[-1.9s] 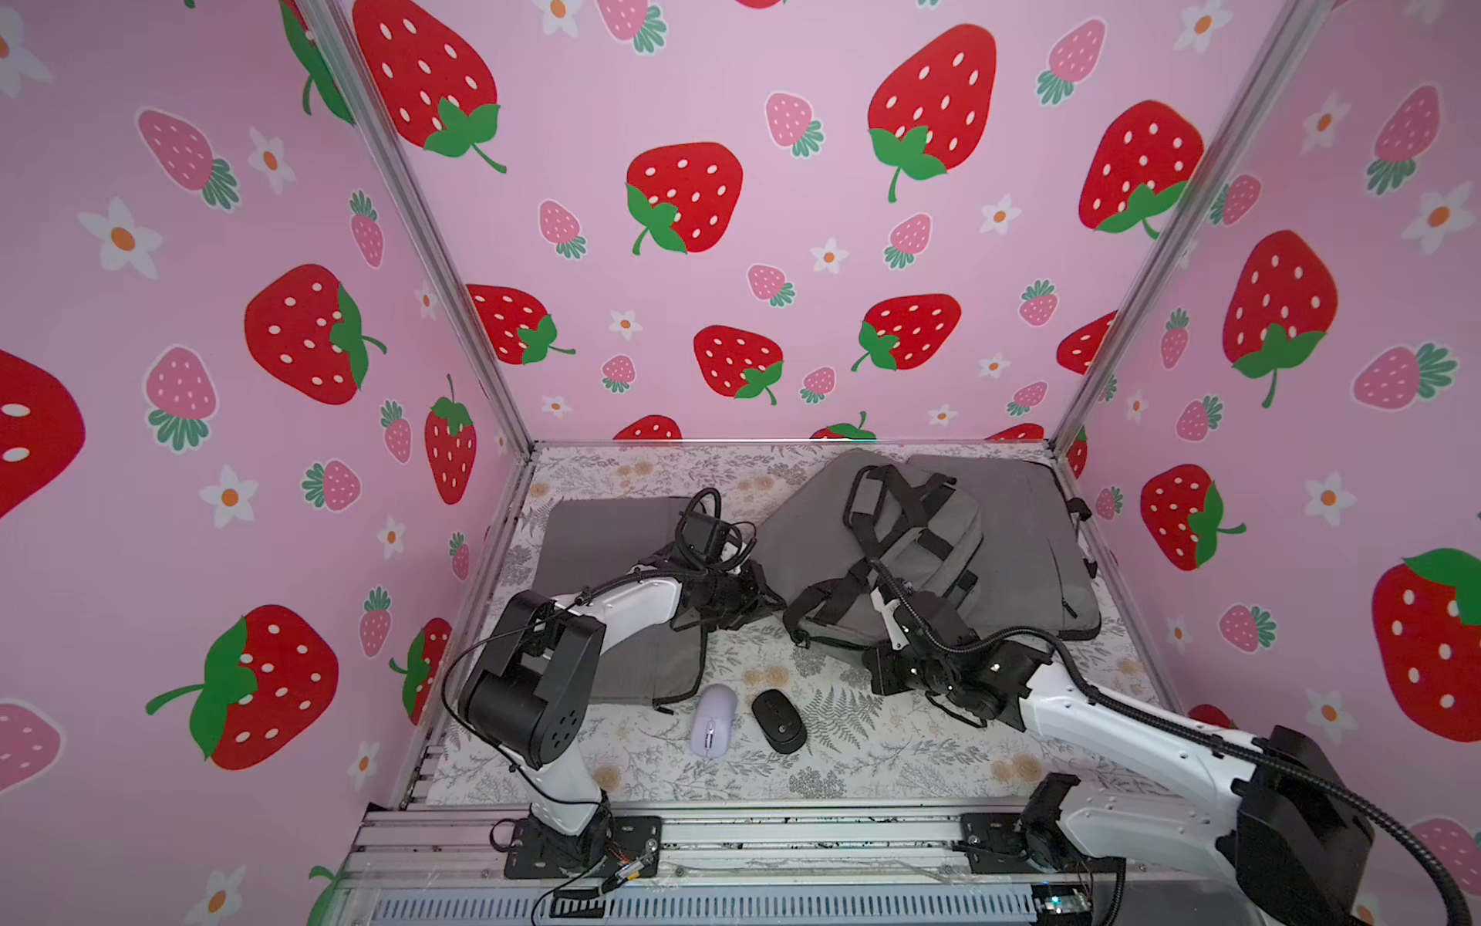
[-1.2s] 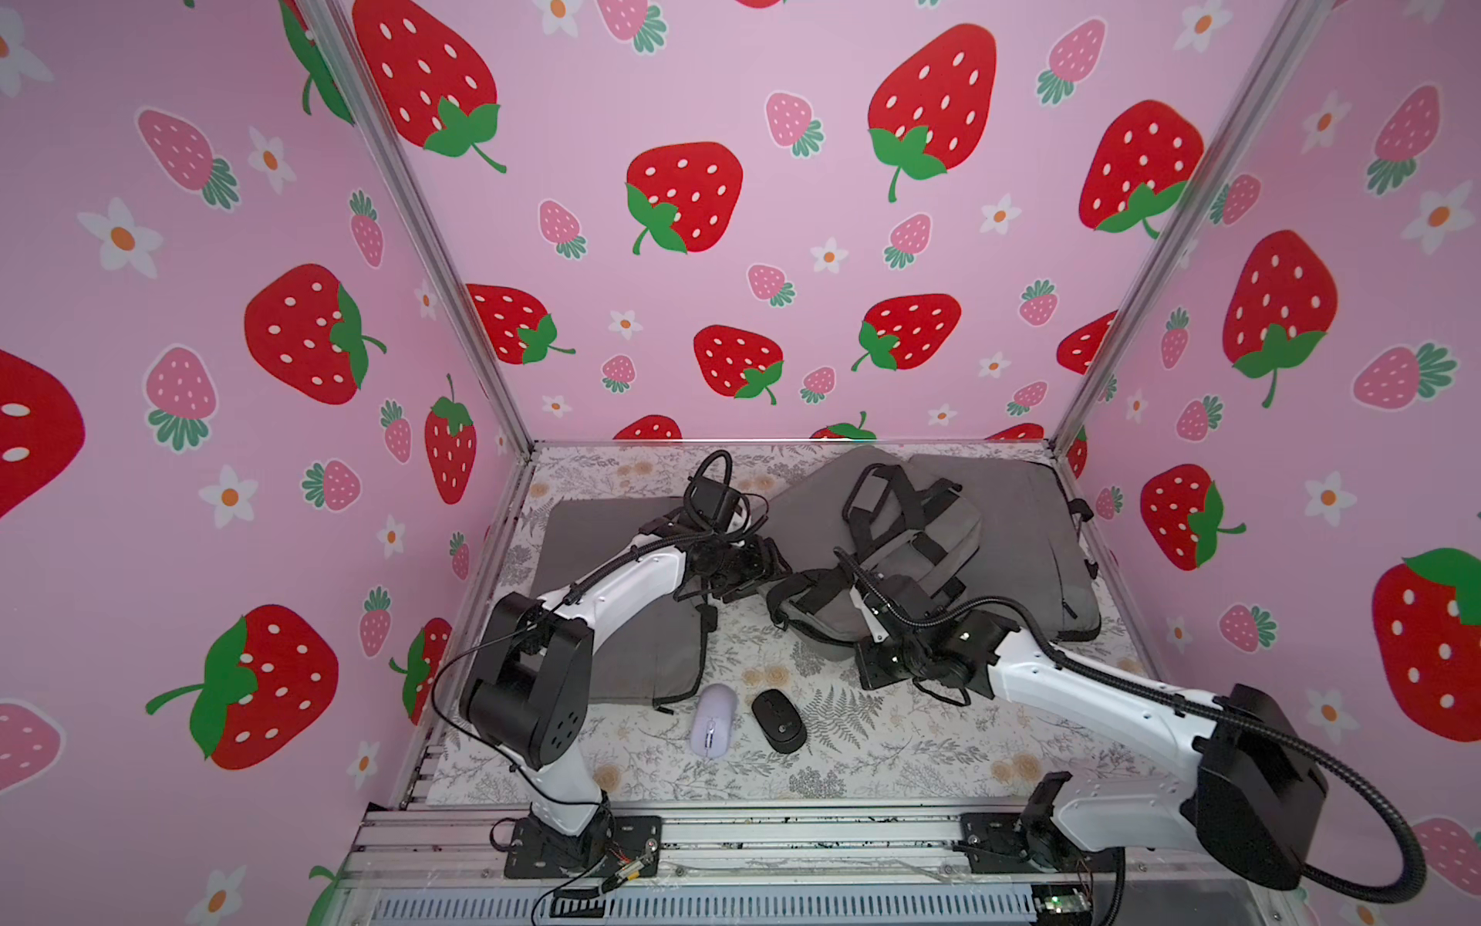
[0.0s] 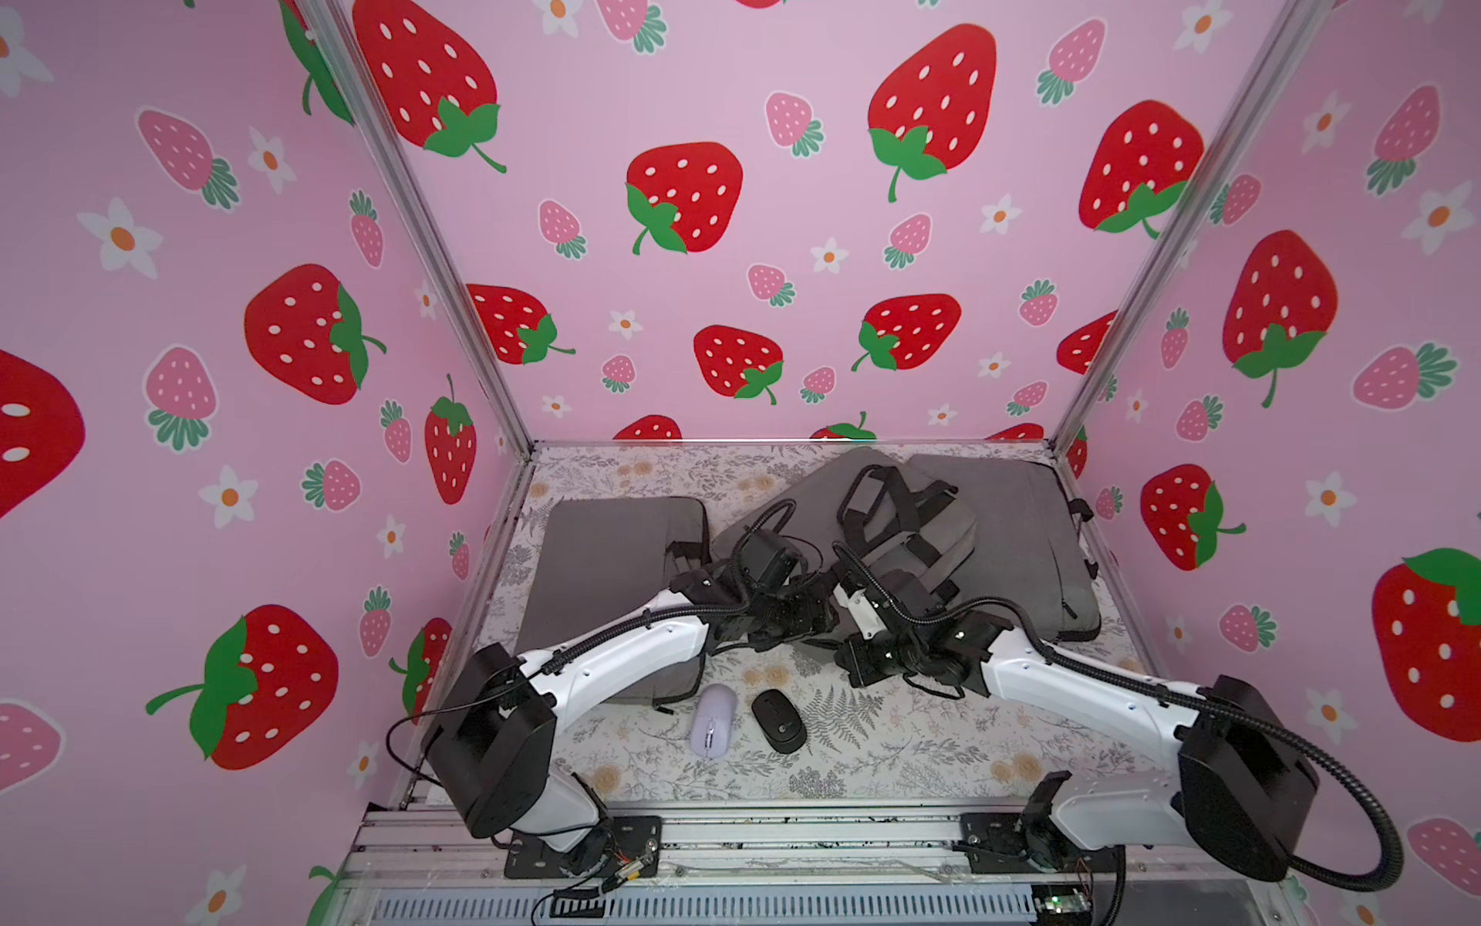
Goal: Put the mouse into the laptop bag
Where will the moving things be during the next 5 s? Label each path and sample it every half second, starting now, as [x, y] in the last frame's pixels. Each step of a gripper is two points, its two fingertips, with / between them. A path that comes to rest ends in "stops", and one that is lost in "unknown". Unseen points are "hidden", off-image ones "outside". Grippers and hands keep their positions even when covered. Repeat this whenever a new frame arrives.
black mouse: [780, 720] [780, 720] [780, 720] [780, 720] [780, 720] [780, 720] [780, 720] [789, 712] [859, 666] [874, 632] hidden
robot's left gripper: [795, 631]/[838, 619] [831, 632]/[831, 631] [817, 620]/[818, 620] [812, 615]/[813, 614] [814, 616]/[815, 615] [812, 605]/[813, 604] [809, 597]/[810, 596] [810, 597]/[810, 597] [811, 599]/[812, 599] [819, 606]/[820, 605] [832, 617]/[833, 617]
robot's right gripper: [836, 661]/[836, 661] [847, 660]/[847, 660] [954, 606]/[954, 606] [980, 570]/[982, 571] [926, 609]/[966, 608] [829, 744]/[863, 713] [771, 752]/[807, 712] [770, 724]/[795, 702] [848, 686]/[877, 670] [870, 646]/[900, 640] [832, 630]/[859, 625]

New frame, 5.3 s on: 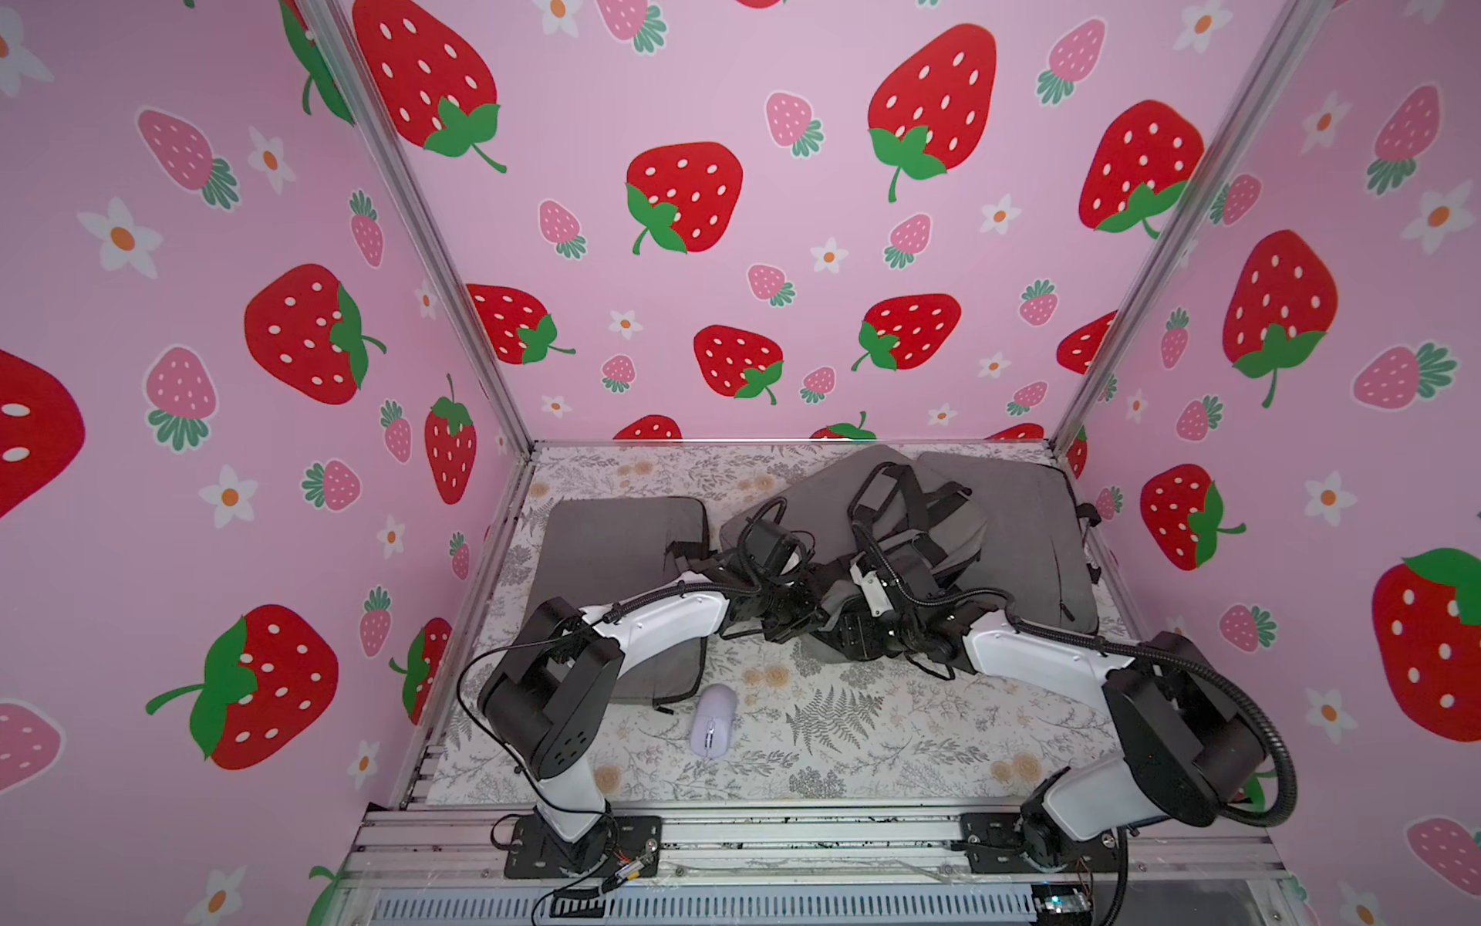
robot's left gripper: [831, 621]/[832, 621] [829, 622]/[830, 622] [828, 622]/[829, 621] [807, 631]/[826, 616] [783, 647]/[814, 624] [776, 647]/[805, 623] [779, 605]/[783, 601] [757, 551]/[771, 536] [803, 551]/[834, 543] [919, 685]/[949, 698] [952, 653]/[985, 663]
robot's right gripper: [829, 634]/[864, 630] [873, 633]/[901, 628] [866, 646]/[866, 646] [882, 627]/[882, 627] [973, 576]/[1001, 586] [971, 517]/[995, 527] [975, 529]/[975, 529] [988, 572]/[989, 573] [975, 606]/[1006, 622] [966, 607]/[989, 622] [963, 602]/[965, 603]

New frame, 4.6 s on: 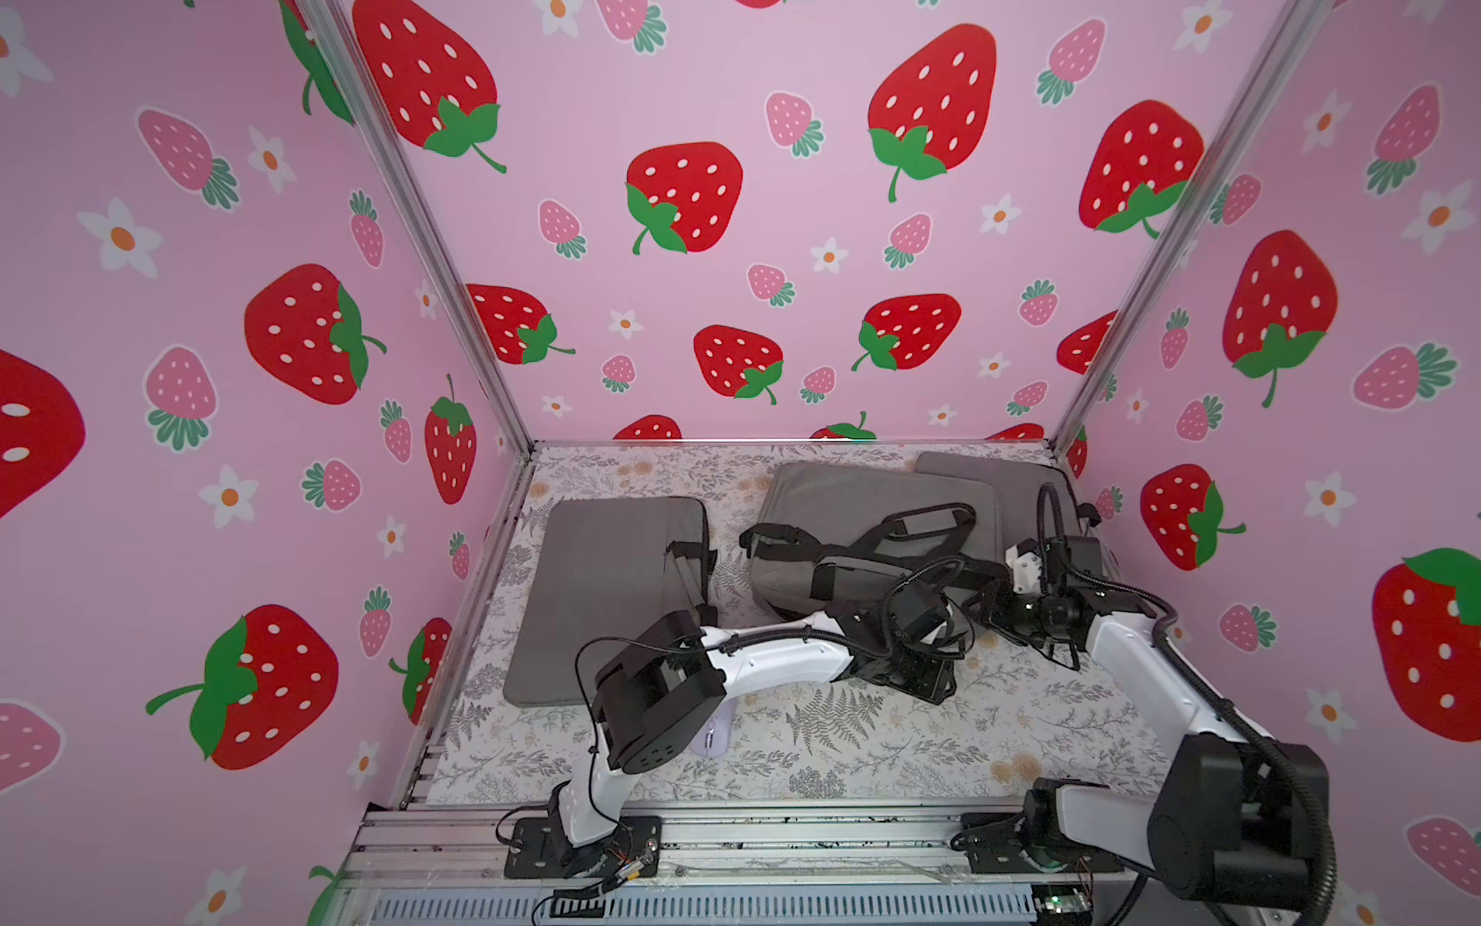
grey laptop bag with shoulder strap: [875, 549] [872, 549] [872, 549] [879, 553] [886, 558] [886, 558] [886, 558] [889, 558] [891, 560] [898, 565] [907, 565]
robot's left gripper: [928, 679]/[956, 690] [948, 649]/[978, 657] [949, 638]/[953, 639] [936, 655]/[936, 655] [898, 674]/[913, 678] [966, 648]/[1001, 659] [978, 631]/[1011, 639] [980, 632]/[993, 635] [970, 635]/[970, 635] [922, 665]/[922, 665] [866, 667]/[866, 667]
robot's right gripper: [963, 607]/[980, 618] [962, 600]/[963, 600] [958, 600]/[959, 600] [980, 600]/[982, 601] [995, 594]/[996, 594] [997, 593]/[997, 593] [996, 589]/[997, 590] [997, 585]/[998, 585] [999, 596]/[1000, 596] [1014, 598]/[1014, 599] [1040, 557]/[1041, 557]

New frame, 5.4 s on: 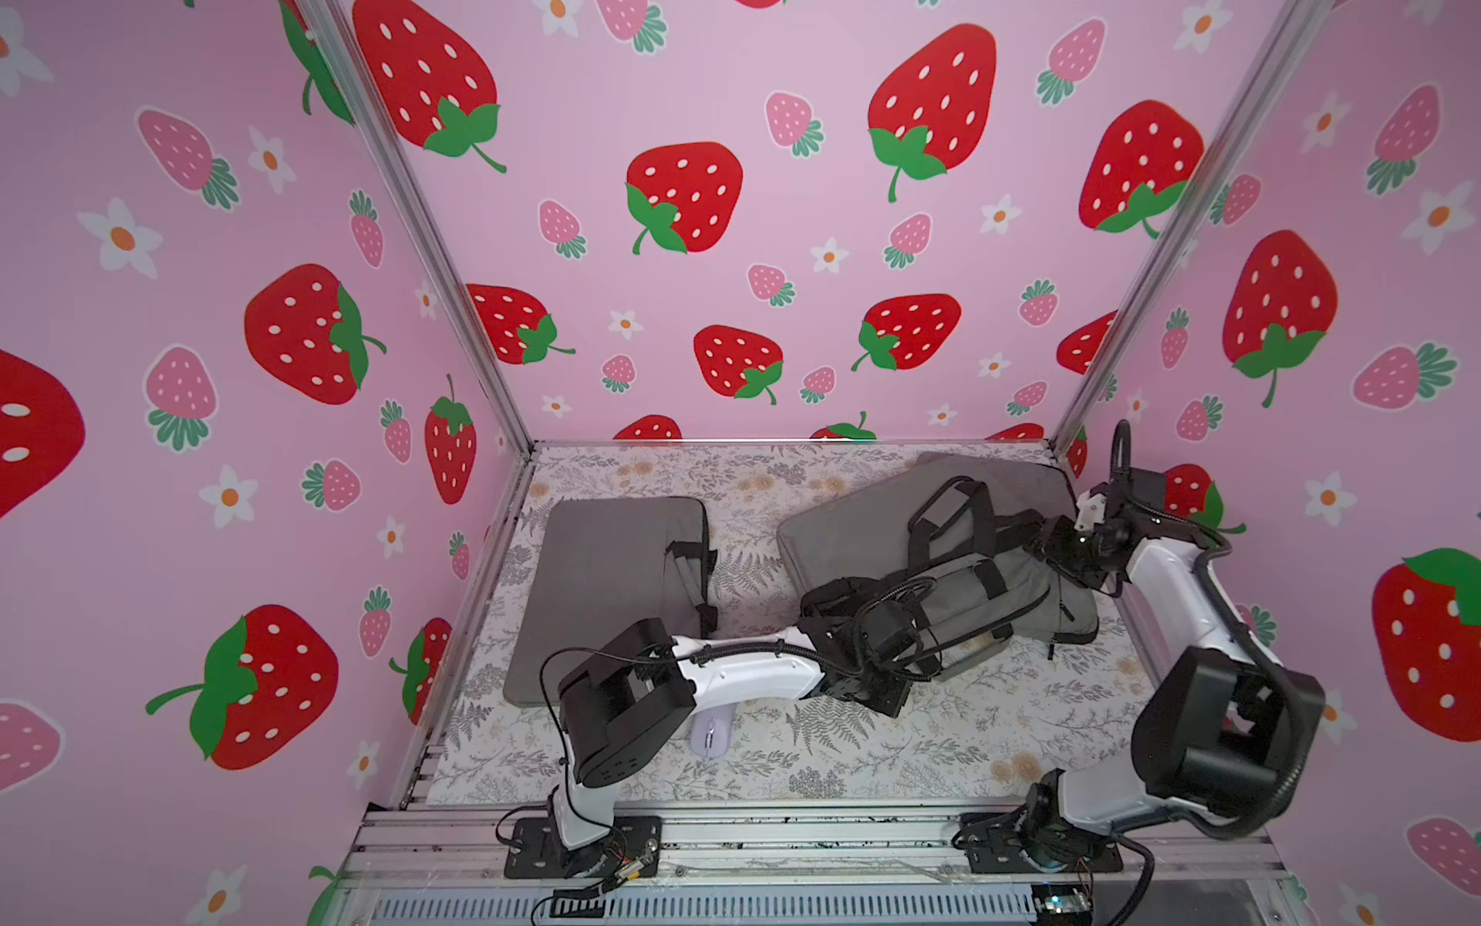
robot's left gripper: [897, 693]/[897, 693] [898, 694]/[898, 694] [893, 693]/[893, 693] [871, 691]/[871, 691] [857, 684]/[857, 684] [866, 702]/[866, 702] [870, 708]/[870, 708] [870, 708]/[870, 708] [868, 706]/[868, 706] [862, 704]/[862, 704] [765, 620]/[804, 619]
robot's right gripper: [1025, 545]/[1048, 563] [972, 622]/[1005, 640] [896, 645]/[923, 656] [947, 639]/[947, 639] [959, 646]/[971, 656] [928, 685]/[954, 699] [893, 665]/[920, 678] [906, 646]/[930, 660] [884, 652]/[891, 657] [940, 659]/[941, 660] [958, 663]/[959, 664]

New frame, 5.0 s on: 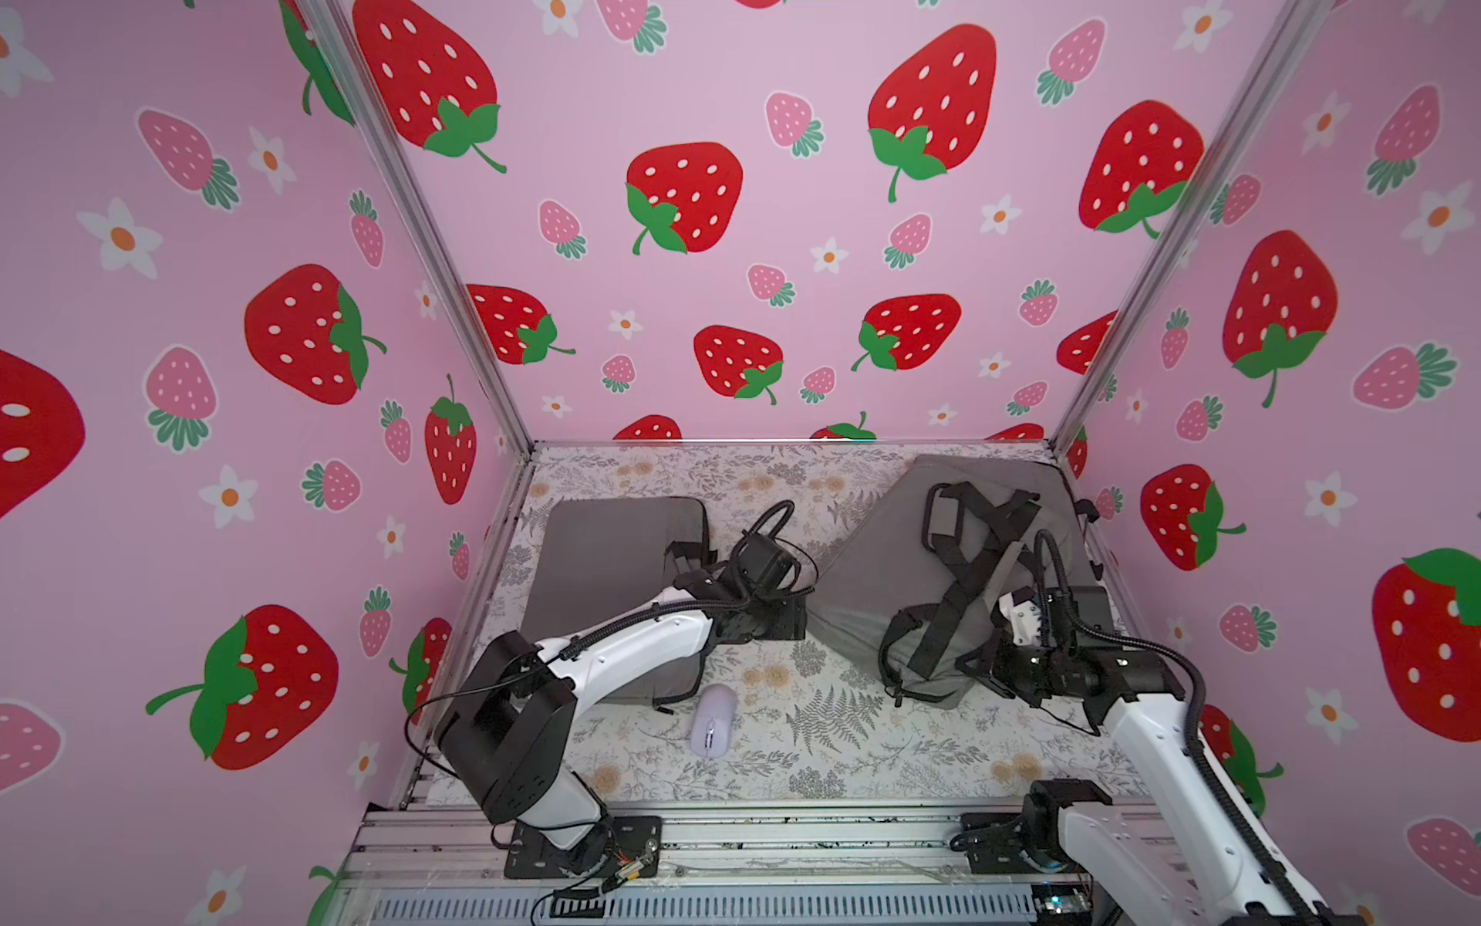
grey laptop bag with shoulder strap: [940, 576] [940, 576] [910, 565] [839, 537] [824, 537] stops
robot's left gripper: [765, 619]/[804, 619] [795, 586]/[831, 581] [836, 572]/[837, 572] [763, 554]/[765, 554] [755, 581]/[757, 580] [740, 562]/[775, 555] [671, 600]/[727, 581] [588, 676]/[635, 632] [595, 719]/[639, 672] stops
robot's right gripper: [958, 663]/[959, 664] [966, 667]/[968, 668] [959, 655]/[961, 656] [910, 563]/[912, 563] [886, 566]/[891, 567] [892, 558]/[926, 562] [862, 565]/[894, 566] [743, 563]/[769, 557] [695, 560]/[720, 553] [682, 566]/[707, 560] [677, 581]/[708, 574]

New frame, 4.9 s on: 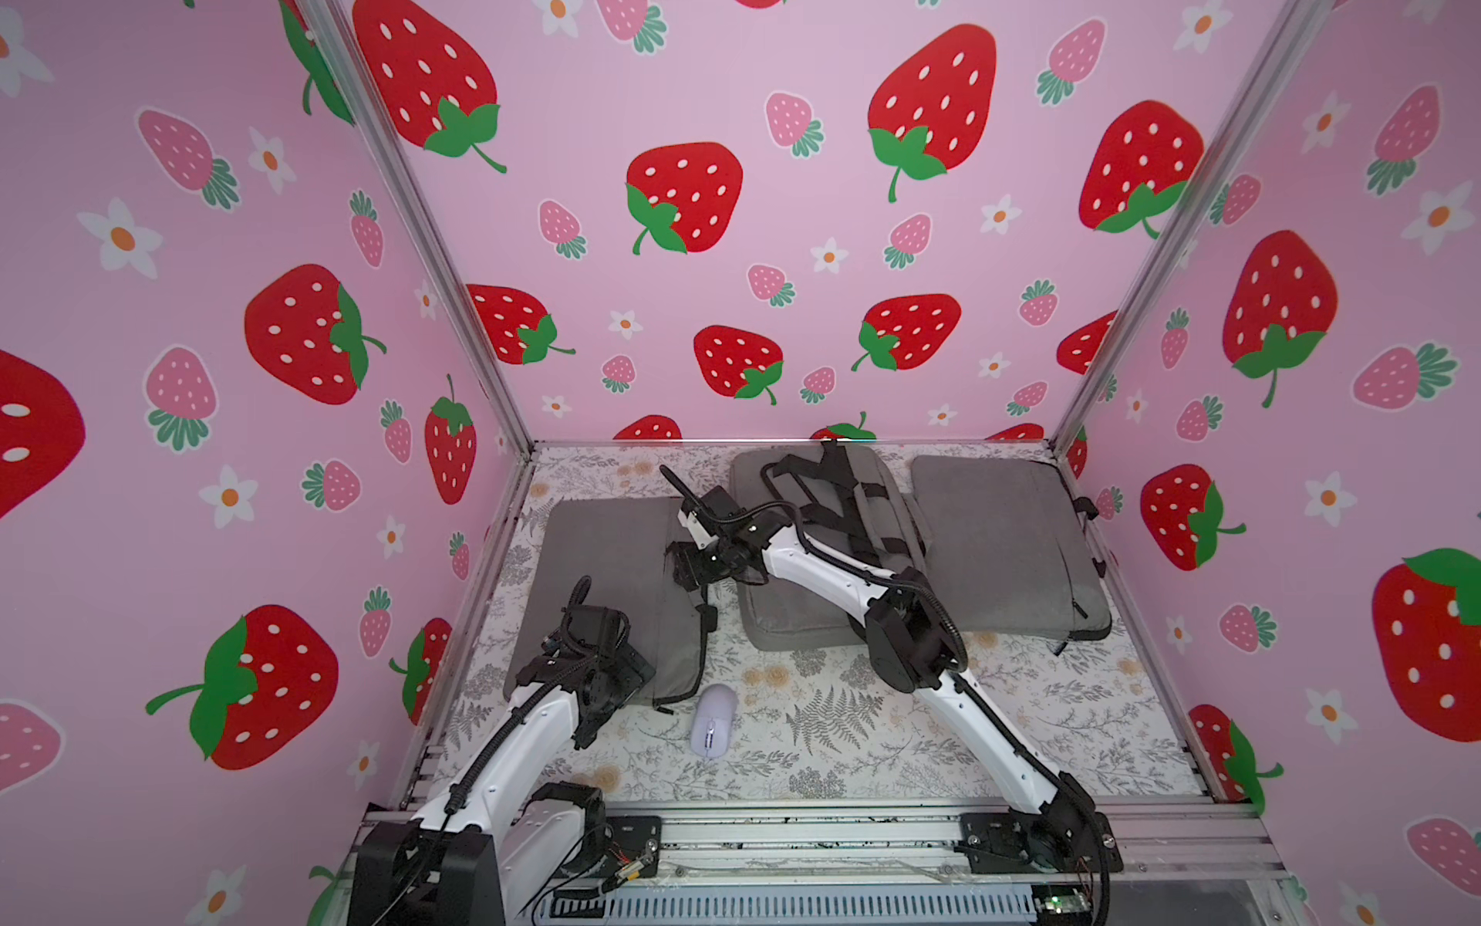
grey laptop sleeve with handles: [613, 595] [607, 598] [609, 594] [649, 564] [688, 535] [729, 513] [775, 518] [821, 523] [849, 526] stops
robot's left gripper: [596, 720]/[638, 674] [594, 722]/[636, 676] [616, 683]/[617, 682] [653, 648]/[654, 646] [688, 608]/[690, 607] [702, 530]/[704, 529] [779, 538]/[782, 537] [761, 580]/[795, 570] [741, 587]/[778, 574] [743, 580]/[769, 566] [763, 565]/[765, 564]
robot's right gripper: [675, 580]/[705, 572] [672, 585]/[690, 582] [679, 565]/[679, 565] [727, 555]/[727, 555] [803, 557]/[804, 557] [820, 532]/[820, 532] [905, 545]/[906, 545] [897, 603]/[927, 602] [796, 663]/[799, 661] [763, 639]/[765, 639] [763, 616]/[779, 613]

